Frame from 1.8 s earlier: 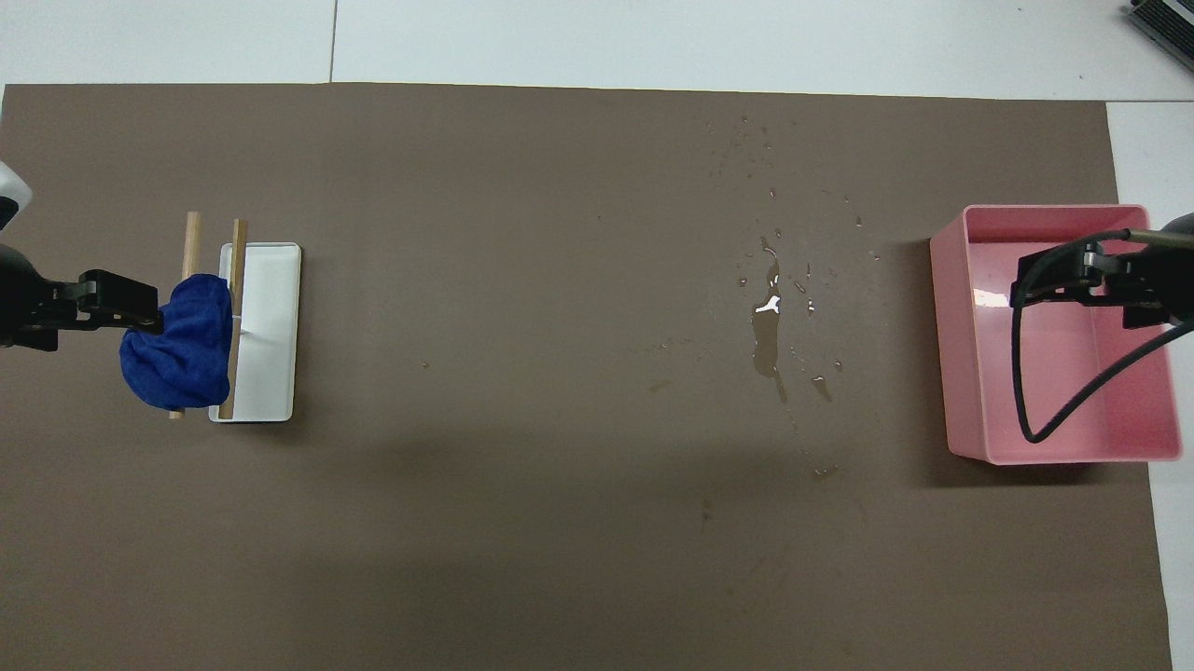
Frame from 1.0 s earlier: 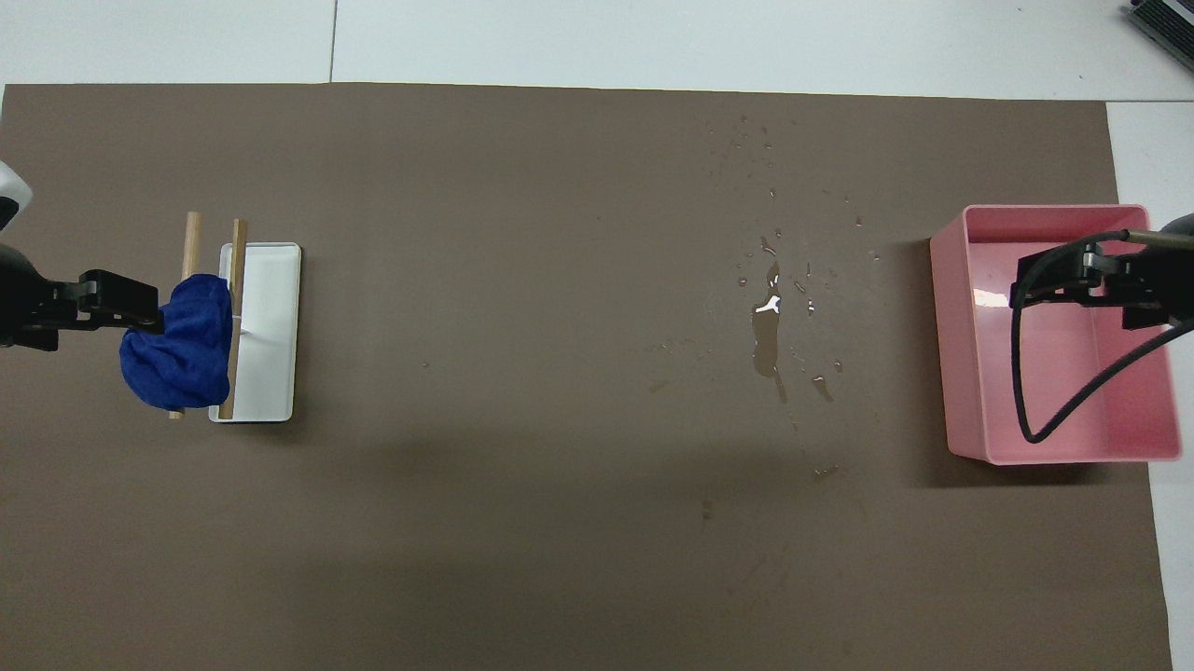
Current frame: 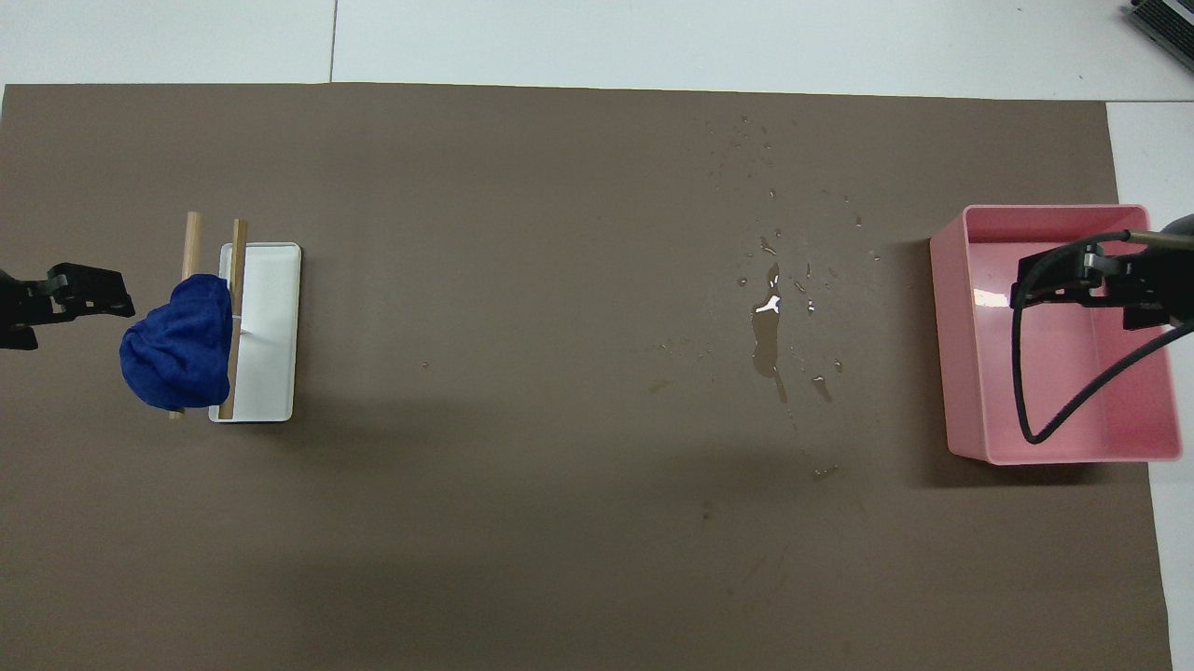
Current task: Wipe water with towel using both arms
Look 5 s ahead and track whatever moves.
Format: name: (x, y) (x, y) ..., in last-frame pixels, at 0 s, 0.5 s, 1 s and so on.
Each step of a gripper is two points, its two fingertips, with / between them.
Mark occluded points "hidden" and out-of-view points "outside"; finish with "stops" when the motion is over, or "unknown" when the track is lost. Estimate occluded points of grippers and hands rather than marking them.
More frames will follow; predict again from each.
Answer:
blue towel: (179, 343) (179, 343) (180, 343) (184, 342) (196, 336) (269, 323) (461, 331) (621, 331) (688, 336) (682, 329) (676, 322)
robot's left gripper: (118, 303)/(26, 335) (155, 332)/(77, 367) (188, 332)/(116, 369) (178, 343)/(153, 358) (148, 323)/(131, 336) (248, 305)/(234, 323) (443, 306)/(439, 329) (586, 314)/(588, 338) (664, 318)/(666, 344) (658, 307)/(661, 332) (658, 302)/(661, 327)
robot's right gripper: (1124, 316)/(1018, 297) (1124, 316)/(1018, 297) (1122, 315)/(1018, 297) (1122, 312)/(1016, 293) (1121, 315)/(1015, 296) (1097, 327)/(997, 288) (938, 330)/(876, 249) (813, 326)/(776, 230) (725, 356)/(689, 261) (723, 355)/(693, 275) (707, 323)/(701, 309)

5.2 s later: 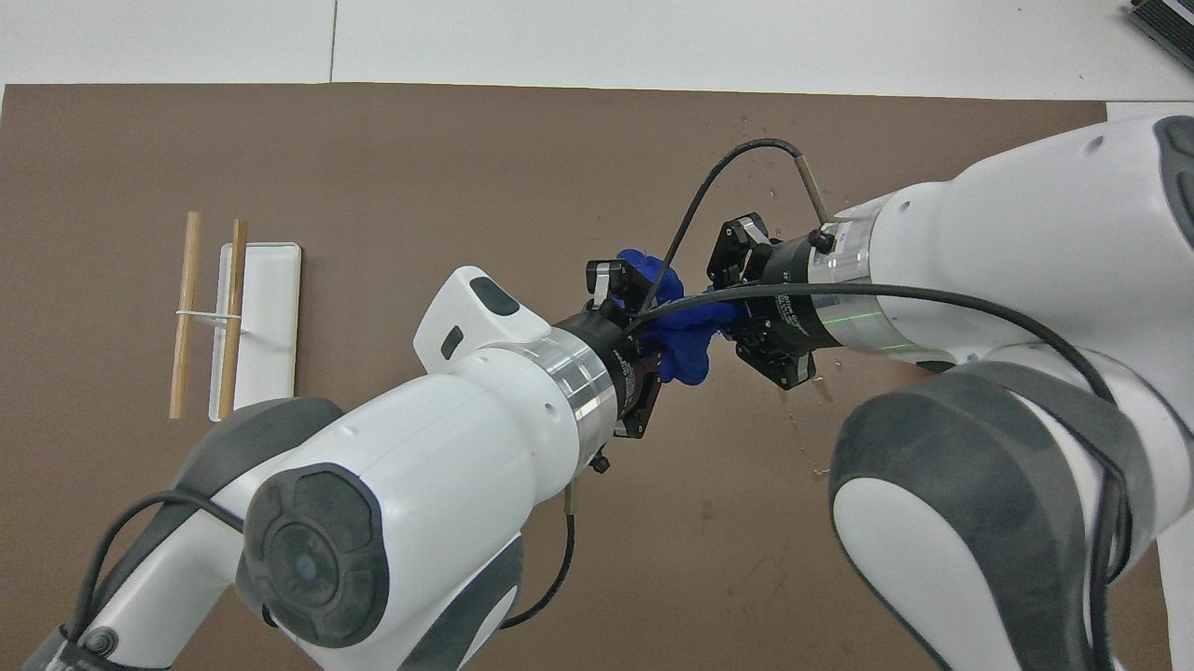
blue towel: (675, 321) (714, 293) (751, 223) (781, 162) (778, 184) (771, 246) (788, 336) (811, 389) (805, 392) (789, 372) (789, 333)
robot's left gripper: (658, 302)/(661, 327) (613, 272)/(616, 349) (463, 279)/(428, 366) (293, 277)/(231, 352) (161, 321)/(71, 380) (35, 354)/outside (40, 353)/outside (72, 300)/outside (94, 283)/outside (111, 297)/outside (110, 298)/outside
robot's right gripper: (708, 322)/(703, 308) (741, 275)/(736, 261) (780, 197)/(775, 185) (804, 139)/(800, 131) (798, 166)/(793, 159) (783, 261)/(777, 254) (803, 359)/(795, 353) (832, 410)/(824, 405) (825, 410)/(817, 405) (796, 369)/(788, 364) (797, 303)/(790, 298)

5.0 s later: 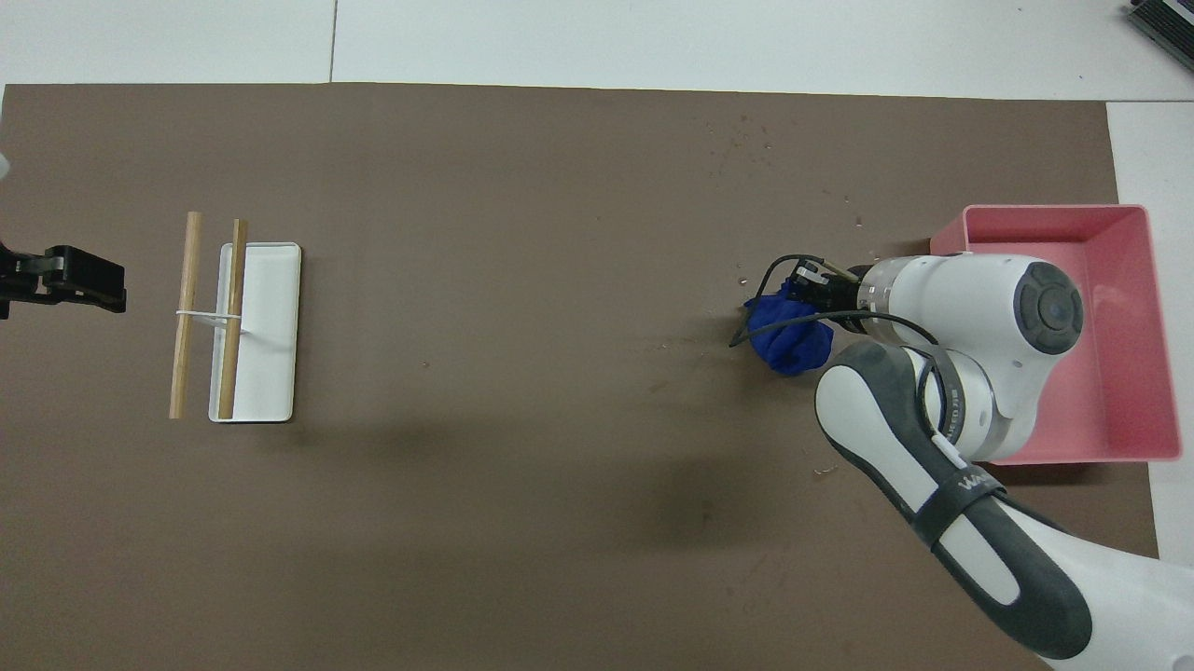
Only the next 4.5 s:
blue towel: (789, 332) (821, 272) (971, 310) (1049, 370) (1051, 400) (1035, 410) stops
robot's left gripper: (110, 298)/outside (112, 300)/(1, 305) (118, 300)/(7, 303) (128, 292)/(21, 297) (139, 299)/(34, 303) stops
robot's right gripper: (797, 301)/(790, 296) (833, 243)/(826, 237) (1012, 288)/(1003, 282) (1110, 346)/(1099, 341) (1091, 392)/(1067, 382) (1134, 381)/(1056, 354) (1108, 342)/(1014, 327) (1185, 326)/(1074, 307) (1180, 341)/(1069, 323) (1175, 341)/(1064, 324)

